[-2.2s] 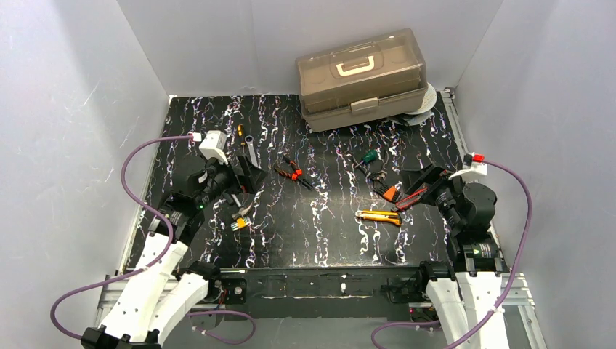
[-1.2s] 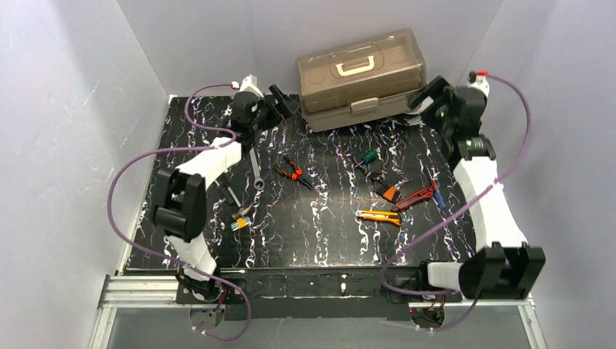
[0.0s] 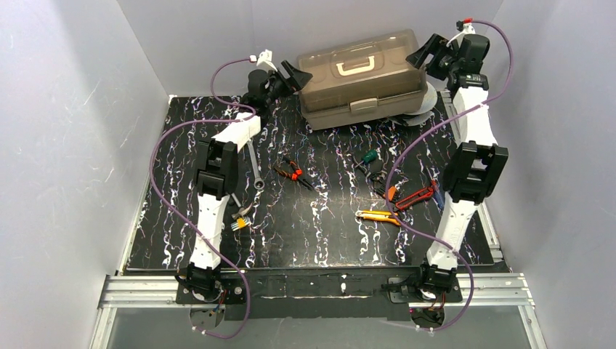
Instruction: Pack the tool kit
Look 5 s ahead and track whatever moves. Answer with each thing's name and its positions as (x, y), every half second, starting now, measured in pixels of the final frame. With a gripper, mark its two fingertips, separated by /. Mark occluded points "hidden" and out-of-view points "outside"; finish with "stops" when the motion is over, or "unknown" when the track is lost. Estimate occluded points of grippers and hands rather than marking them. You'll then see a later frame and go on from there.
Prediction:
translucent brown toolbox: (362, 80) (341, 98) (324, 114) (329, 119) (334, 123) (307, 132) (304, 136) (304, 136) (314, 141) (321, 144) (323, 146)
orange and black pliers: (295, 174) (295, 174) (295, 177) (298, 183) (302, 188) hidden (267, 209) stops
silver wrench: (254, 163) (254, 163) (254, 163) (254, 163) (254, 163) hidden (242, 166) stops
green-handled screwdriver: (366, 159) (366, 159) (366, 159) (367, 159) (372, 161) (378, 167) stops
robot's left gripper: (299, 82)/(312, 76) (273, 103)/(286, 97) (266, 130)/(283, 126) (284, 148)/(302, 148) (335, 185)/(351, 192) (311, 183)/(332, 194) (238, 124)/(265, 119) (238, 126)/(259, 118) (269, 149)/(288, 143) (247, 173)/(272, 170) (244, 231)/(267, 217)
robot's right gripper: (407, 59)/(423, 66) (377, 78)/(395, 82) (364, 91)/(382, 97) (371, 86)/(388, 91) (379, 86)/(395, 91) (349, 102)/(364, 106) (374, 92)/(395, 102) (339, 122)/(359, 134) (341, 123)/(360, 136) (348, 124)/(368, 134) (354, 129)/(374, 138)

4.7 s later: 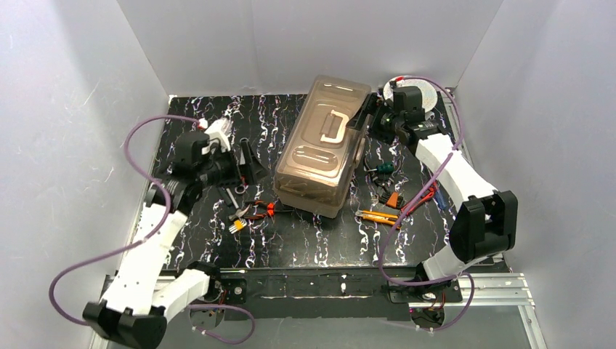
orange and black pliers: (267, 209) (267, 209) (267, 209) (267, 209) (267, 211) (247, 206) (218, 194) (210, 215) stops
robot's left gripper: (245, 175)/(270, 172) (244, 232)/(267, 218) (240, 234)/(257, 212) (245, 220)/(254, 203) (249, 221)/(256, 209) (244, 217)/(245, 216) (212, 190)/(213, 188) (188, 211)/(200, 198) (223, 159)/(247, 145) (282, 135)/(304, 128) (291, 137)/(311, 129)
robot's right gripper: (348, 124)/(368, 133) (354, 130)/(374, 138) (364, 136)/(386, 145) (367, 134)/(389, 144) (367, 134)/(389, 145) (368, 135)/(389, 145) (367, 135)/(388, 145) (363, 139)/(384, 148) (355, 136)/(374, 144) (364, 144)/(366, 158) (359, 137)/(357, 147)

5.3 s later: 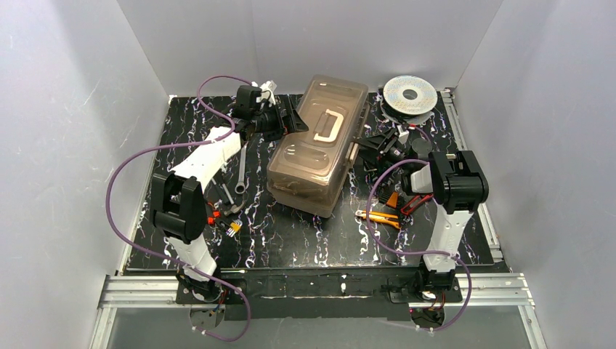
translucent brown toolbox: (319, 145) (319, 145) (321, 147) (322, 157) (322, 162) (322, 162) (322, 162) (322, 162) (324, 163) stops
robot's left gripper: (289, 136)/(309, 129) (291, 135)/(312, 131) (292, 138)/(313, 134) (288, 161)/(310, 157) (285, 150)/(310, 148) (306, 135)/(332, 135) (336, 143)/(360, 146) (340, 140)/(365, 144) (344, 139)/(361, 134) (348, 141)/(363, 135) (348, 135)/(362, 128)
robot's right gripper: (356, 140)/(355, 149) (358, 142)/(362, 152) (361, 144)/(369, 155) (372, 142)/(385, 152) (362, 142)/(378, 150) (358, 139)/(377, 146) (373, 145)/(391, 156) (382, 145)/(398, 157) (369, 145)/(377, 151) (359, 138)/(359, 138) (355, 145)/(355, 145)

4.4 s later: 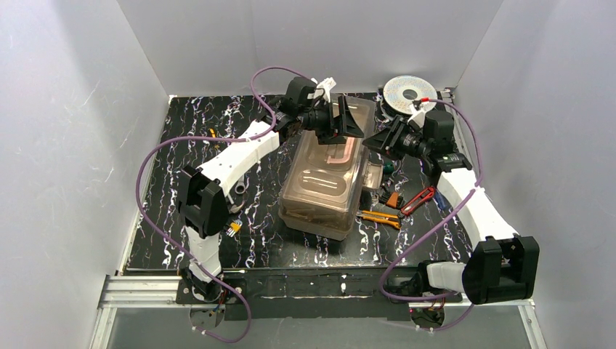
translucent brown toolbox: (327, 166) (327, 166) (327, 166) (327, 166) (327, 166) (326, 165) (323, 163) (317, 160) (307, 156) (299, 156) (291, 156)
robot's left gripper: (347, 141)/(364, 135) (349, 138)/(363, 131) (340, 139)/(357, 134) (321, 138)/(342, 136) (328, 139)/(341, 138) (328, 138)/(330, 138) (323, 133)/(325, 133) (308, 127)/(309, 127) (295, 125)/(296, 124) (265, 122)/(266, 121) (226, 144)/(229, 141)
robot's right gripper: (363, 141)/(368, 145) (357, 142)/(357, 142) (352, 144)/(352, 144) (343, 142)/(343, 142) (336, 144)/(336, 144) (354, 140)/(354, 140) (374, 156)/(385, 166) (373, 146)/(382, 154) (360, 142)/(369, 148) (359, 141)/(365, 144) (360, 134)/(366, 137)

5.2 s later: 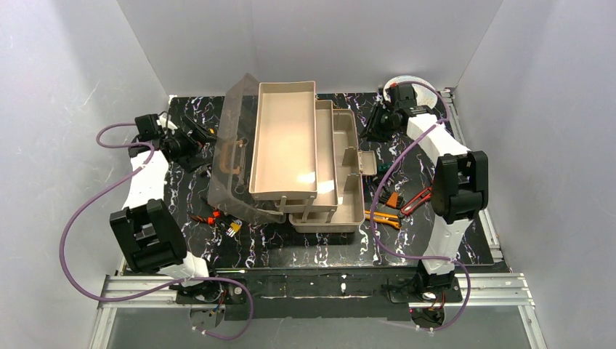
translucent brown toolbox: (289, 156) (288, 158) (287, 160) (287, 161) (306, 161) (312, 162) stops
yellow utility knife: (378, 218) (378, 218) (378, 218) (379, 218) (396, 223) (402, 226) stops
robot's left gripper: (207, 160)/(220, 138) (220, 171)/(229, 151) (203, 164)/(213, 141) (218, 168)/(225, 146) (239, 167)/(249, 148) (217, 164)/(232, 144) (195, 181)/(212, 163) (202, 183)/(215, 170) (209, 186)/(217, 179) (210, 186)/(216, 180) (193, 180)/(207, 168)
robot's right gripper: (361, 136)/(367, 139) (373, 131)/(379, 134) (357, 132)/(371, 137) (357, 133)/(360, 134) (373, 130)/(373, 130) (372, 130)/(381, 133) (373, 113)/(382, 116) stops

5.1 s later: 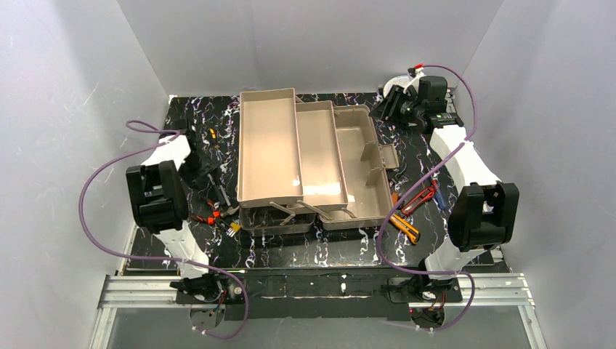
small claw hammer with black grip: (215, 189) (210, 191) (210, 191) (210, 191) (210, 191) (208, 192) (204, 182) (218, 127) (260, 117) (279, 140) (278, 150)
robot's left gripper: (199, 188)/(211, 179) (206, 189)/(207, 188) (199, 170)/(199, 170) (186, 146)/(203, 130) (197, 188)/(211, 177) (203, 192)/(207, 189) (198, 181)/(199, 180) (207, 103)/(208, 102) (274, 106)/(276, 105) (257, 141)/(284, 132) (185, 152)/(218, 138)

